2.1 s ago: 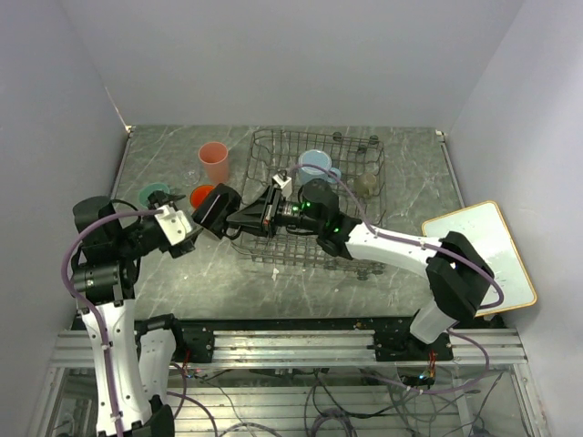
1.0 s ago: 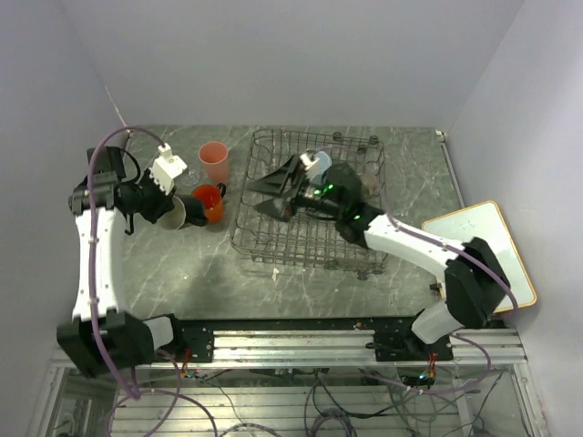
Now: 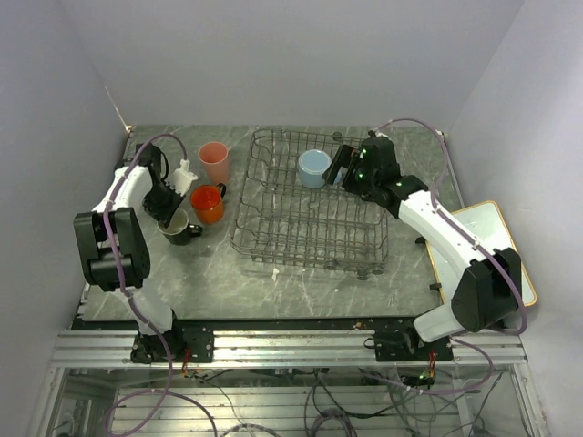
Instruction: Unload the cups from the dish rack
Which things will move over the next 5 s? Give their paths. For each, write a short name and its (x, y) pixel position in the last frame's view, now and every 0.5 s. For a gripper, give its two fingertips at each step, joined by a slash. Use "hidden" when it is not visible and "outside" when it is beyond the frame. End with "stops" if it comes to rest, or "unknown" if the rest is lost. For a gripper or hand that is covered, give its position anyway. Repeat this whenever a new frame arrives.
light blue mug: (317, 169) (317, 169) (316, 169) (316, 169) (316, 169) (313, 171) (311, 172) (311, 171) (304, 161) (277, 170) (244, 179)
robot's left gripper: (166, 225)/(168, 226) (159, 219)/(166, 223) (137, 166)/(160, 182) (145, 169)/(169, 187) (149, 170)/(172, 187) (150, 167)/(173, 184) (153, 166)/(176, 184) (158, 172)/(180, 190) (166, 182)/(186, 204) (181, 188)/(198, 212) (192, 181)/(207, 211)
robot's right gripper: (324, 175)/(352, 186) (326, 181)/(355, 188) (314, 173)/(343, 174) (317, 175)/(344, 169) (322, 176)/(344, 170) (321, 180)/(333, 177) (315, 186)/(326, 182) (317, 187)/(320, 186) (313, 169)/(317, 169) (283, 182)/(286, 183) (254, 195)/(255, 197)

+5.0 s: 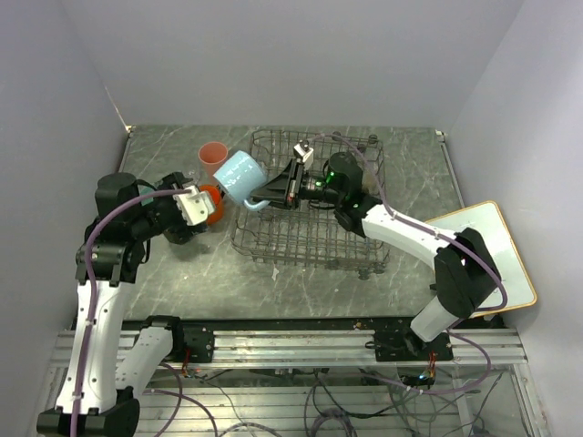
light blue mug: (241, 180) (220, 194) (211, 202) (200, 235) (200, 252) (208, 258) (215, 258) (217, 256) stops
robot's left gripper: (193, 180)/(207, 210) (194, 173)/(207, 196) (199, 178)/(200, 181) (195, 215)/(197, 219) (191, 236)/(193, 240) (200, 242)/(202, 245) (208, 241)/(209, 245) (205, 232)/(212, 248) (203, 203)/(213, 227) (200, 196)/(210, 222) (200, 197)/(211, 222)
robot's right gripper: (252, 195)/(252, 198) (233, 211)/(233, 214) (218, 227)/(218, 231) (265, 181)/(272, 194) (323, 177)/(345, 191) (349, 175)/(375, 188) (362, 171)/(390, 185) (358, 173)/(381, 181) (353, 189)/(375, 194) stops

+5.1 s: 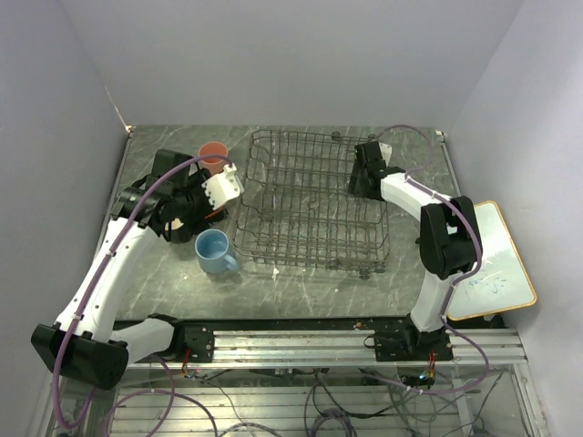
small beige cup: hidden hidden hidden hidden hidden hidden hidden (295, 170) (241, 203) (225, 215) (230, 236)
robot's left gripper: (200, 197)/(211, 222) (199, 199)/(210, 224) (199, 199)/(211, 224) (199, 200)/(211, 225) (200, 201)/(211, 224) (200, 201)/(211, 225) (202, 196)/(215, 221) (204, 190)/(218, 219) (210, 196)/(220, 227) (214, 194)/(221, 217) (228, 216)/(228, 219)
robot's right gripper: (356, 191)/(374, 195) (353, 196)/(368, 200) (354, 194)/(368, 197) (358, 185)/(375, 189) (357, 189)/(367, 192) (360, 188)/(363, 189) (354, 173)/(357, 174) (296, 182)/(298, 183) (242, 217)/(243, 218) (233, 229)/(233, 231) (243, 218)/(244, 230)

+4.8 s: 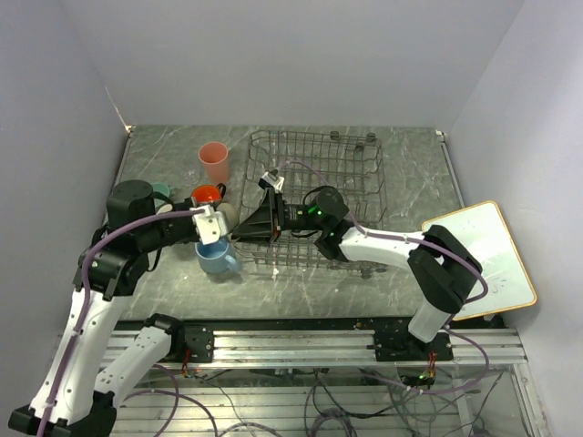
small beige cup: (224, 218) (240, 265) (258, 291) (268, 293) stops
robot's left gripper: (222, 205)/(223, 208) (244, 254)/(244, 256) (261, 283)/(260, 285) (269, 284)/(268, 286) (269, 266)/(263, 295) (257, 213)/(262, 248) (182, 201)/(211, 217) (168, 227)/(200, 231) (172, 238)/(203, 241) stops
robot's right gripper: (232, 232)/(231, 237) (303, 172)/(314, 186) (341, 164)/(362, 178) (363, 178)/(389, 190) (379, 187)/(409, 200) (399, 186)/(432, 201) (410, 207)/(442, 222) (411, 218)/(444, 230) (412, 232)/(443, 246) (410, 238)/(441, 251) (399, 232)/(432, 240)

